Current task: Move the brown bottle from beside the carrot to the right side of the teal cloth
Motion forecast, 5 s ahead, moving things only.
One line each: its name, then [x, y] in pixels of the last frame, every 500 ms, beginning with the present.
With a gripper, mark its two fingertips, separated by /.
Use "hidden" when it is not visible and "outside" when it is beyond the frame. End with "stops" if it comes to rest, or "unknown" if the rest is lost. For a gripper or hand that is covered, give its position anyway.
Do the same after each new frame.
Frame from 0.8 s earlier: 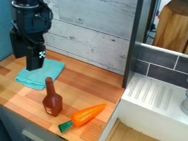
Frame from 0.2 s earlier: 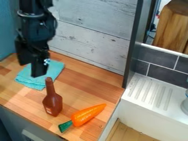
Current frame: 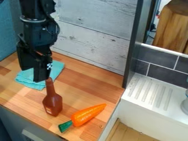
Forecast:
brown bottle: [52, 99] [52, 99] [52, 99] [53, 96] [58, 81] [66, 68] [68, 67] stops
black robot gripper: [27, 69]/[41, 80] [33, 76]/[48, 89] [39, 82]/[49, 91] [41, 81]/[49, 86] [46, 66]/[52, 71] [55, 55]/[60, 59] [61, 54]/[66, 58] [56, 54]/[61, 58] [25, 57]/[35, 63] [0, 62]/[7, 70] outside

